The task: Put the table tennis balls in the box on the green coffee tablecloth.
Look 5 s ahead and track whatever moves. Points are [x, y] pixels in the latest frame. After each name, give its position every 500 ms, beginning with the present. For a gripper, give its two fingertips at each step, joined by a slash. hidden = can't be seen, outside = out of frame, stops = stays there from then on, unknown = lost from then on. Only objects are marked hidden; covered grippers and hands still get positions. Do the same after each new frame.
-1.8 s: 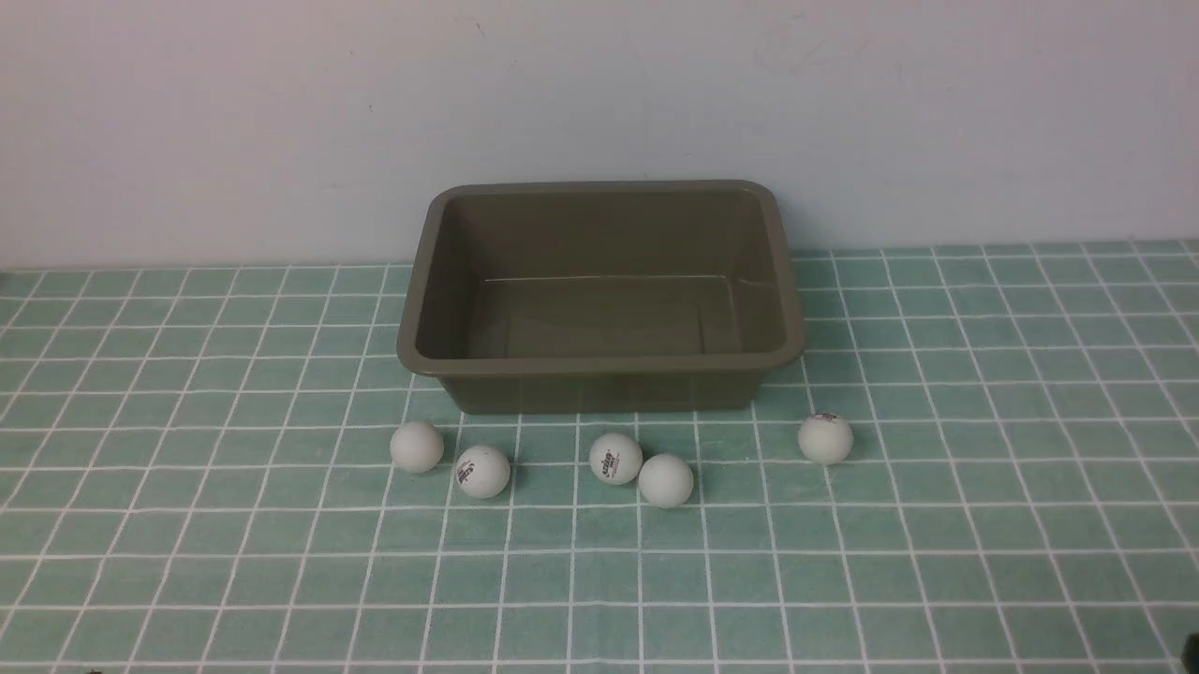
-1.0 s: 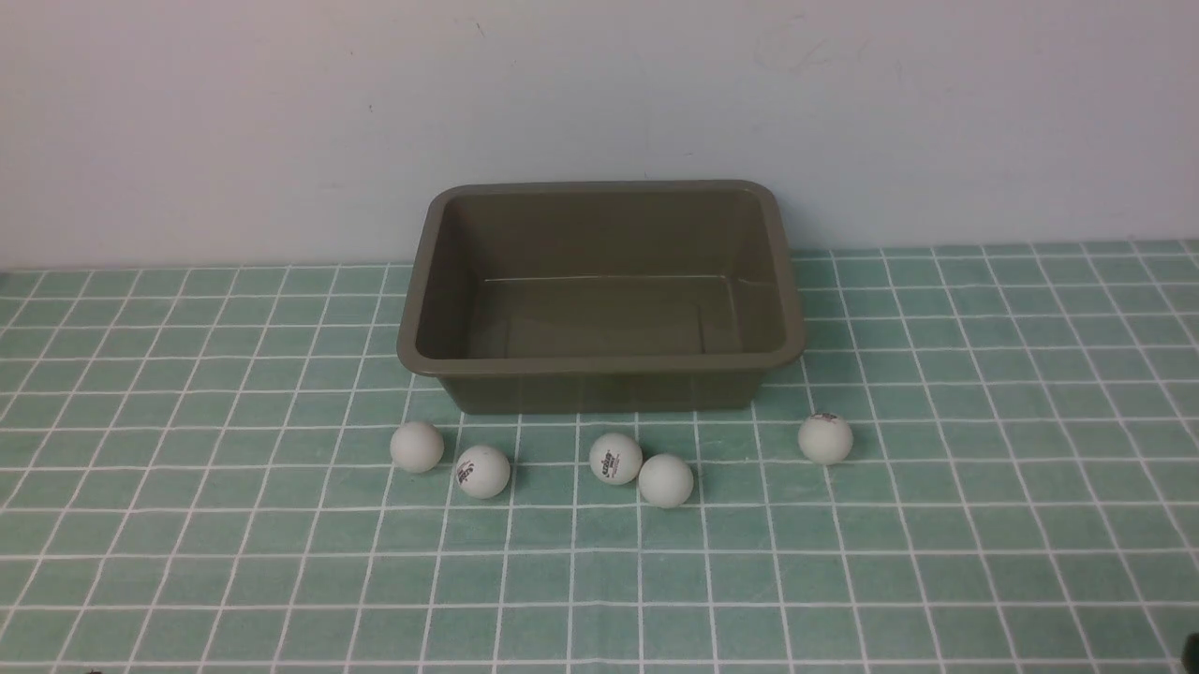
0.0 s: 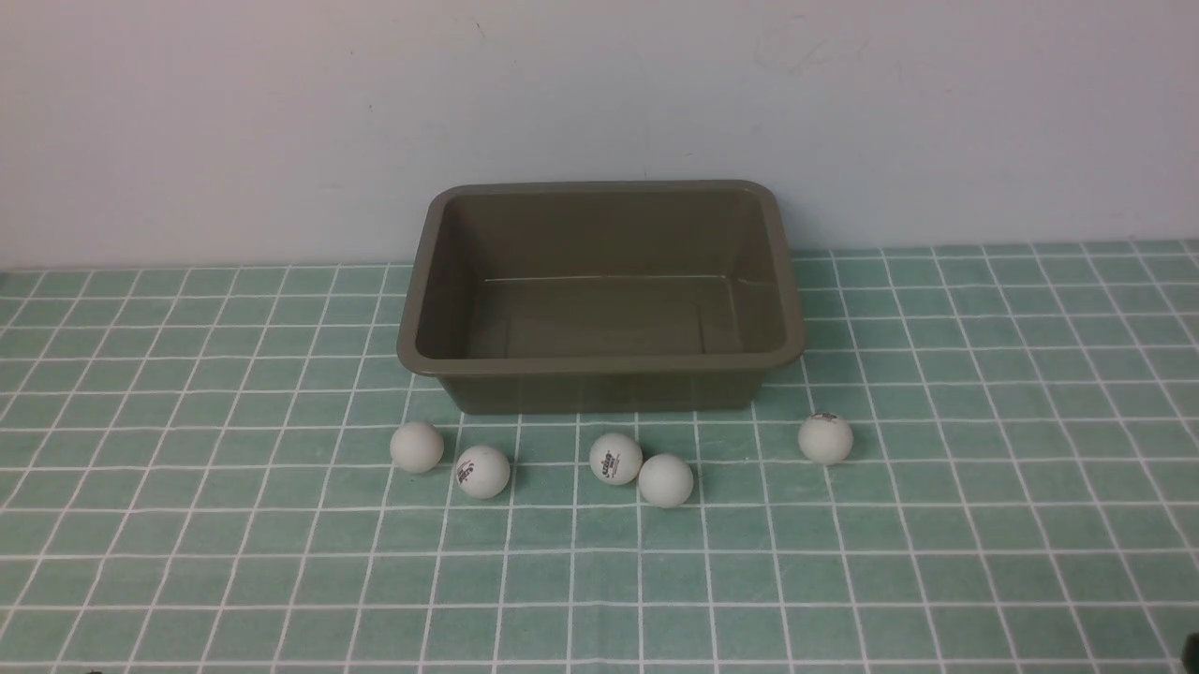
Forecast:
robot's left gripper: outside outside outside outside outside outside outside [29, 664]/[107, 658] [33, 617]/[84, 596] [56, 531]/[139, 552] [227, 353]/[285, 391]

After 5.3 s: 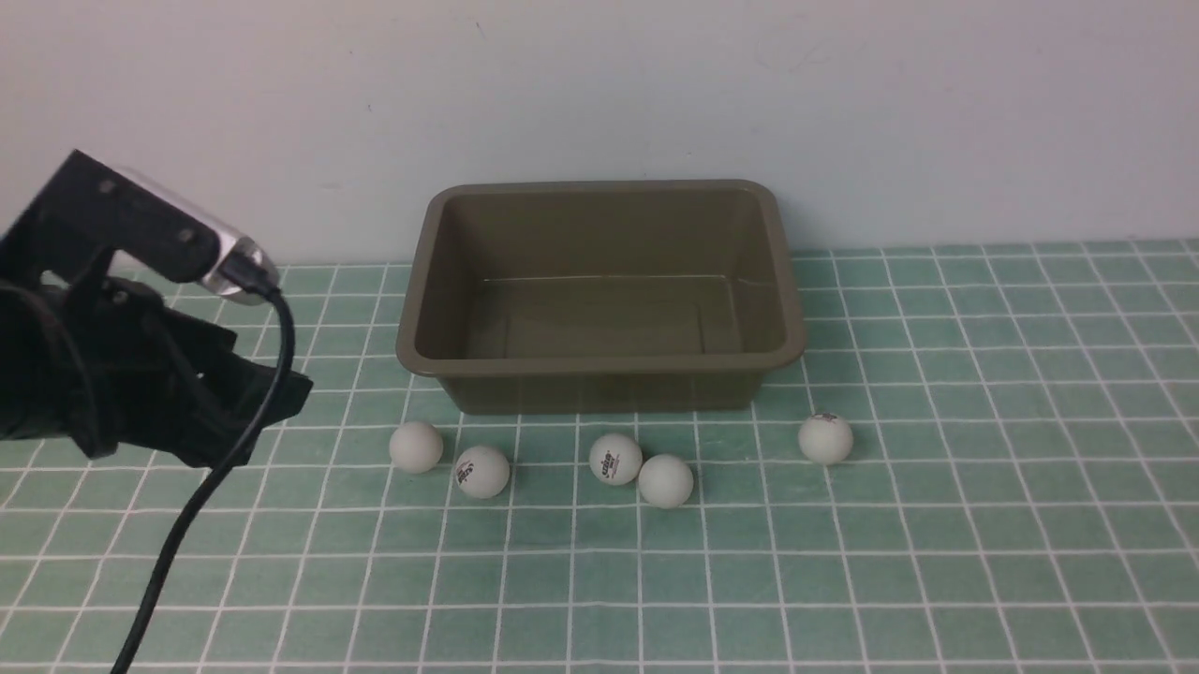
white table tennis ball: [416, 446] [416, 446] hidden hidden hidden hidden [468, 316] hidden hidden [586, 369] hidden
robot's left gripper: [277, 368]/[333, 405] [342, 388]/[388, 412] [388, 428]/[429, 454] [400, 429]/[440, 458] [405, 406]/[434, 427] [450, 259]/[479, 279] [439, 239]/[475, 256] [333, 213]/[355, 220] [332, 388]/[345, 392] [448, 488]/[463, 497] [434, 452]/[475, 469]
robot's right gripper: outside [1163, 536]/outside [1179, 509]/outside [1180, 507]/outside [1181, 505]/outside [1188, 495]/outside [1191, 499]/outside [1196, 505]/outside stops

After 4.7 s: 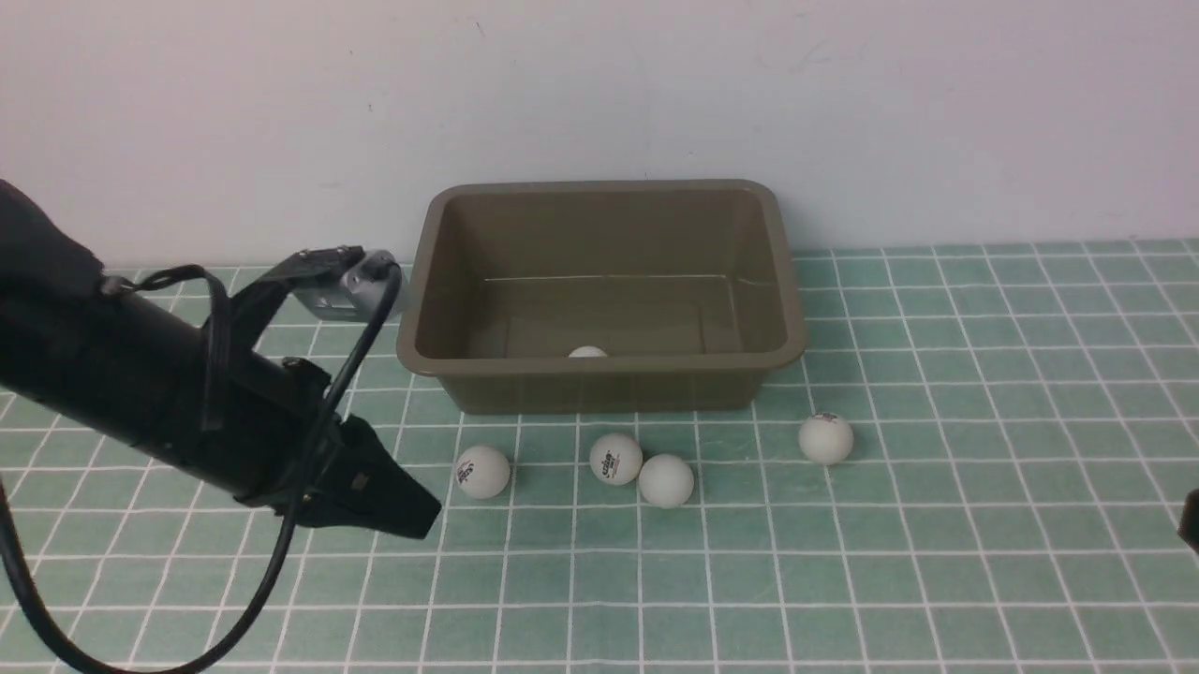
white table tennis ball: [586, 369] hidden [538, 373] hidden hidden hidden [555, 371] [564, 371] [568, 372] [560, 372] [545, 371]
white table tennis ball: [482, 472] [482, 472] [482, 472] hidden hidden hidden [517, 281] [546, 288] [560, 285] [569, 283] [574, 283]
robot's left gripper: [467, 462]/[493, 473] [423, 443]/[465, 460] [481, 417]/[526, 444] [457, 447]/[504, 469] [456, 460]/[501, 481] [465, 472]/[501, 494] [499, 304]/[537, 333] [520, 236]/[569, 272] [437, 231]/[474, 262] [378, 353]/[414, 384] [334, 221]/[379, 258]
robot's right gripper: [1197, 508]/outside [1197, 512]/outside outside [1194, 515]/outside [1195, 514]/outside outside outside outside outside [1190, 485]/outside [1028, 444]/[1090, 404]

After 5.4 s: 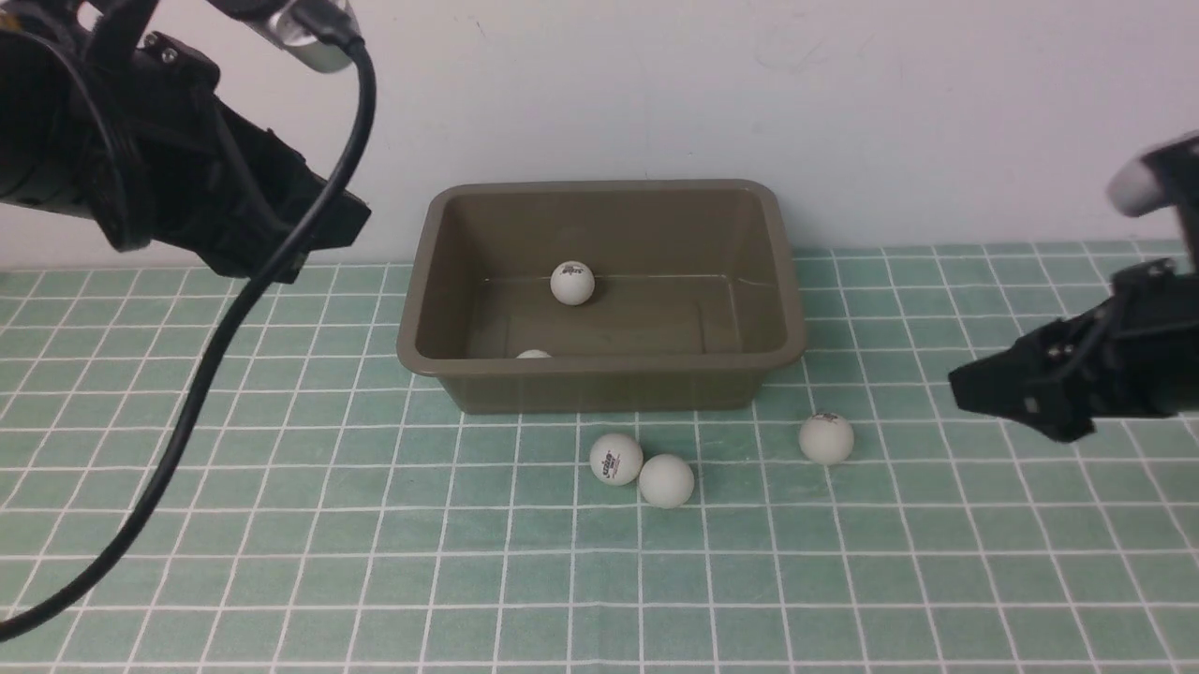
white table tennis ball: [824, 438] [824, 438] [824, 438] [824, 438] hidden [738, 275] hidden hidden hidden hidden hidden
robot's left gripper: [301, 178]/[351, 220] [297, 205]/[346, 248] [296, 224]/[344, 266] [293, 224]/[342, 266] [287, 232]/[334, 275] [285, 235]/[332, 279] [285, 235]/[332, 279] [286, 227]/[333, 270] [296, 230]/[343, 272] stops
robot's right gripper: [950, 387]/[1001, 364] [857, 413]/[901, 389] [825, 424]/[866, 403] [794, 453]/[825, 436] [809, 298]/[846, 283] [709, 283]/[742, 263] [809, 104]/[859, 67] [877, 152]/[932, 117] [759, 445]/[809, 408] [660, 467]/[709, 441] [648, 481]/[695, 458]

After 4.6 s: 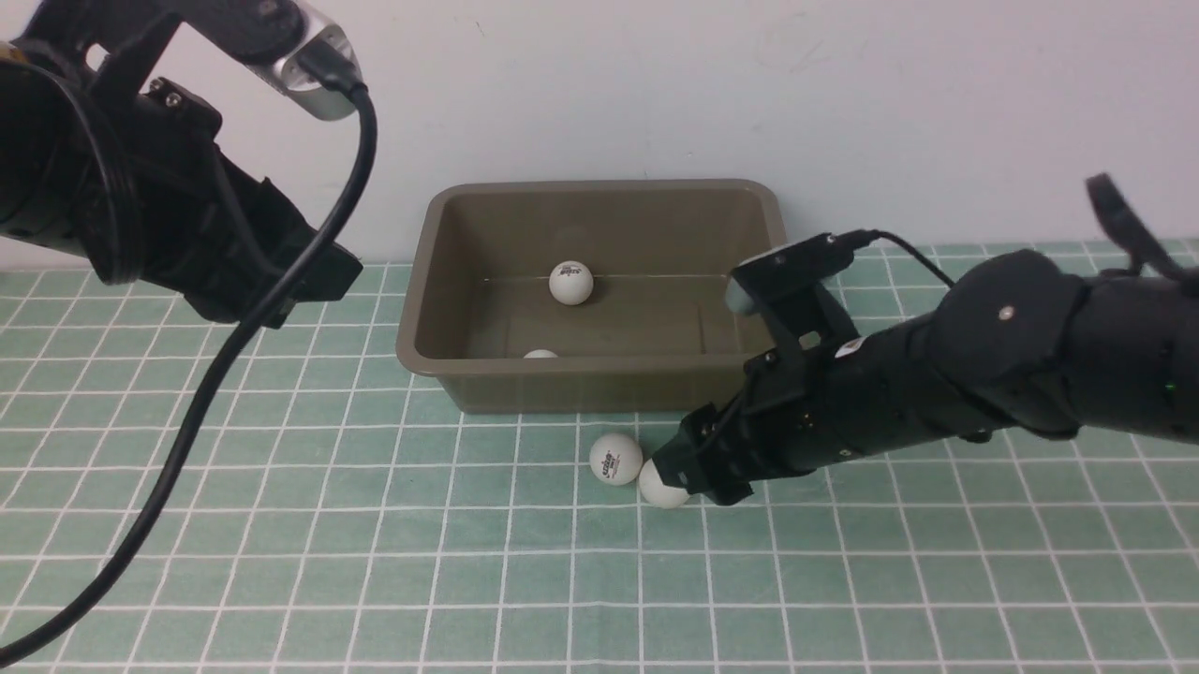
white table tennis ball: [571, 283] [571, 283] [571, 283] [571, 283] [568, 281] [559, 278] [547, 279] [567, 280] [586, 281] stops
white table tennis ball: [665, 481] [665, 481] [663, 471] [678, 394] [659, 302] [542, 307] [502, 316] [567, 342] [631, 369] hidden hidden
robot's left gripper: [296, 235]/[343, 277] [296, 236]/[343, 278] [296, 236]/[343, 278] [302, 245]/[348, 285] [310, 261]/[356, 301] [311, 273]/[355, 313] [383, 347]/[420, 382] [514, 410]/[553, 435] [534, 541]/[574, 559] [538, 476]/[582, 500] [557, 457]/[610, 487]
robot's right gripper: [653, 469]/[701, 444] [649, 487]/[696, 463] [654, 485]/[687, 465] [673, 376]/[707, 348] [707, 273]/[739, 255] [698, 273]/[748, 244] [773, 80]/[828, 32] [822, 33]/outside [823, 32]/outside [823, 32]/outside [823, 20]/outside

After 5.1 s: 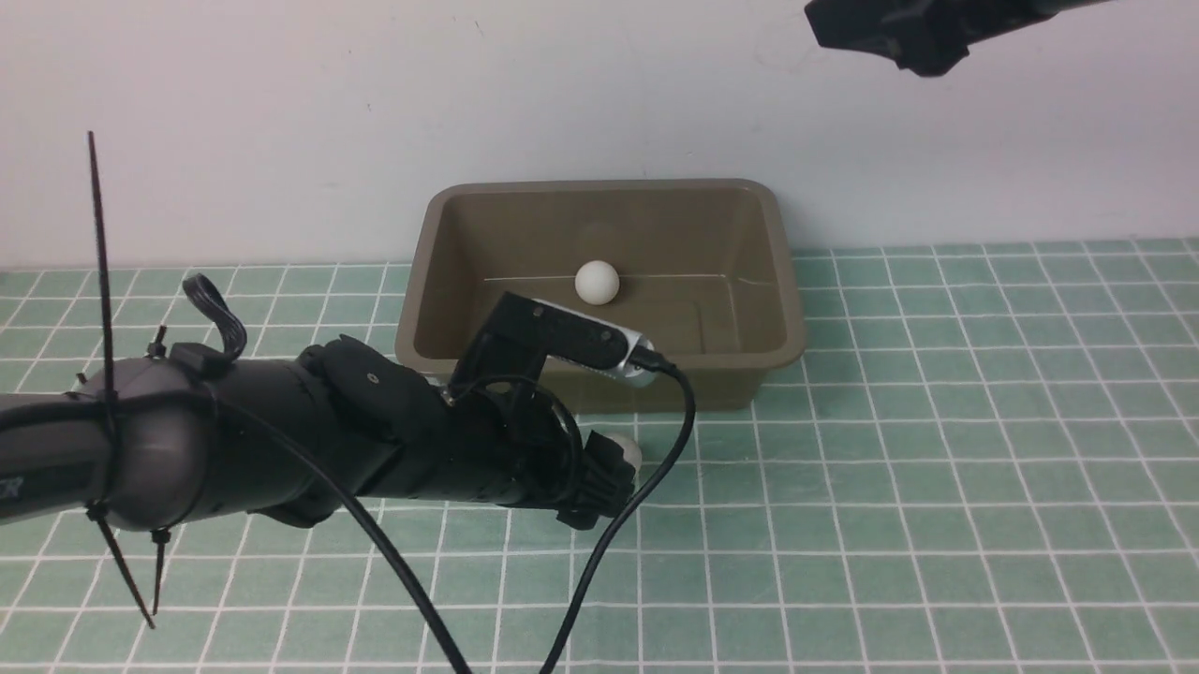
robot's left gripper: [560, 454]/[618, 484] [589, 453]/[652, 472] [600, 445]/[644, 459] [655, 417]/[655, 417] [636, 445]/[686, 467] [602, 451]/[657, 471] [606, 432]/[660, 451] [603, 446]/[655, 465] [616, 439]/[655, 454] [664, 426]/[703, 447] [600, 269]/[639, 301]
robot's right gripper: [821, 19]/outside [817, 13]/outside [817, 5]/outside outside outside outside outside outside outside outside outside

